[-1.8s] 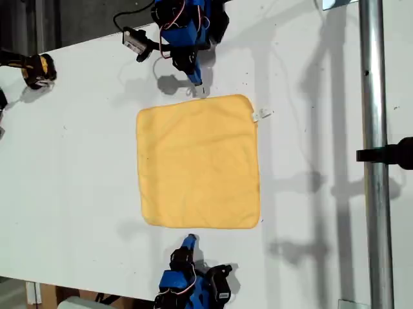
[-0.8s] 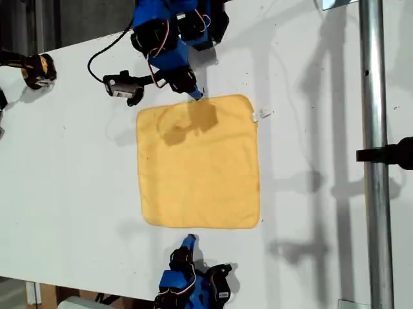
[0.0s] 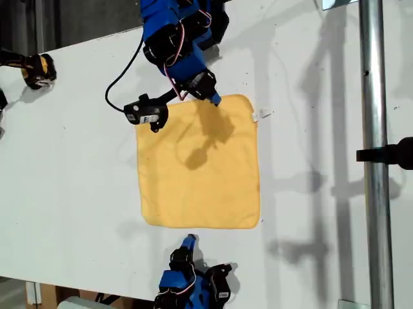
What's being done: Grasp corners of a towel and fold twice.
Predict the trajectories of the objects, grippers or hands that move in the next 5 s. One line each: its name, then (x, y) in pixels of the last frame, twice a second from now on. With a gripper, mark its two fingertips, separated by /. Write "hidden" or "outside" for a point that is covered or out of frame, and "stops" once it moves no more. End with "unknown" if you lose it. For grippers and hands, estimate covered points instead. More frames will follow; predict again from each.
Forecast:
robot's left gripper: (192, 234)/(192, 235) (192, 234)/(192, 235) (192, 234)/(192, 235) (192, 234)/(192, 235) (192, 234)/(192, 235) (192, 234)/(192, 235) (192, 234)/(192, 235) (190, 235)/(190, 235) (194, 225)/(194, 225) (212, 215)/(212, 215) (227, 222)/(226, 222)
robot's right gripper: (213, 101)/(213, 101) (214, 98)/(233, 110) (220, 96)/(242, 111) (227, 98)/(246, 113) (226, 99)/(243, 113) (226, 98)/(239, 111) (229, 105)/(230, 105) (228, 106)/(229, 107) stops

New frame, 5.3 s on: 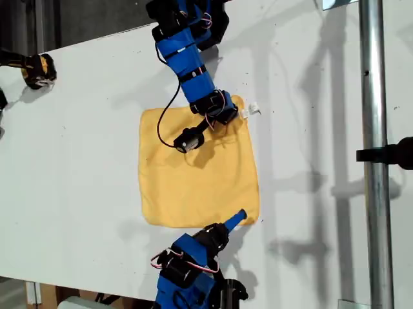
yellow towel: (197, 166) (197, 166) (197, 166) (197, 166) (194, 167) (197, 167) (203, 166) (196, 166) (180, 167) (167, 167) (168, 167)
robot's left gripper: (228, 223)/(211, 232) (232, 223)/(215, 234) (238, 218)/(223, 231) (240, 219)/(228, 232) (241, 217)/(240, 217) (239, 214)/(239, 214) (248, 222)/(248, 222) (215, 218)/(215, 218) (169, 222)/(169, 222) (147, 222)/(147, 222) (136, 223)/(136, 224)
robot's right gripper: (227, 107)/(227, 108) (227, 107)/(228, 107) (227, 107)/(228, 107) (228, 107)/(229, 107) (229, 107)/(229, 107) (227, 110)/(228, 110) (249, 111)/(249, 111) (209, 111)/(209, 111) (164, 106)/(164, 106) (134, 104)/(134, 104) (113, 98)/(113, 98)

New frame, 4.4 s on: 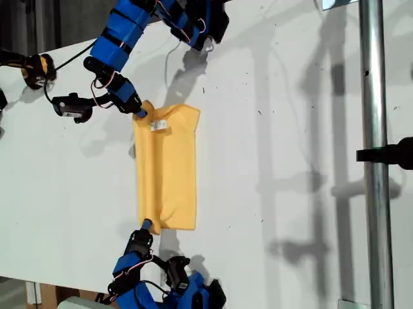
yellow towel: (166, 167) (168, 167) (169, 167) (170, 167) (172, 167) (174, 167) (175, 167) (175, 167) (175, 167) (175, 170) (174, 174)
robot's left gripper: (149, 222)/(149, 222) (135, 223)/(134, 223) (154, 223)/(154, 224) (174, 220)/(174, 221) (179, 217)/(179, 217) (176, 227)/(173, 243) (185, 233)/(184, 240) (200, 230)/(198, 234) stops
robot's right gripper: (139, 105)/(139, 105) (112, 99)/(113, 99) (140, 101)/(141, 101) (166, 100)/(166, 100) (174, 100)/(174, 100) (173, 87)/(179, 104) (173, 68)/(172, 82) (180, 82)/(178, 106) (175, 89)/(171, 114) (175, 106)/(174, 129) (168, 124)/(168, 130)

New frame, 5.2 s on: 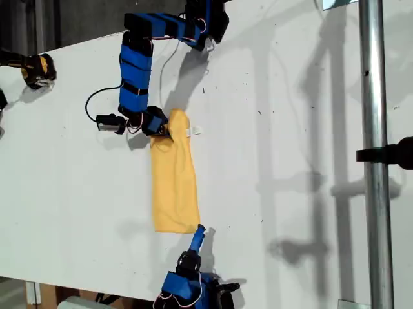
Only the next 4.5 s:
yellow towel: (174, 175) (181, 143) (188, 122) (186, 133) (185, 143) (183, 151) (182, 156) stops
robot's right gripper: (167, 122)/(167, 123) (173, 87)/(173, 88) (178, 67)/(178, 67) (167, 117)/(167, 117) (159, 143)/(159, 143) (162, 159)/(162, 159) (147, 169)/(147, 187) (148, 122)/(148, 123) (186, 86)/(186, 86) (194, 77)/(192, 82)

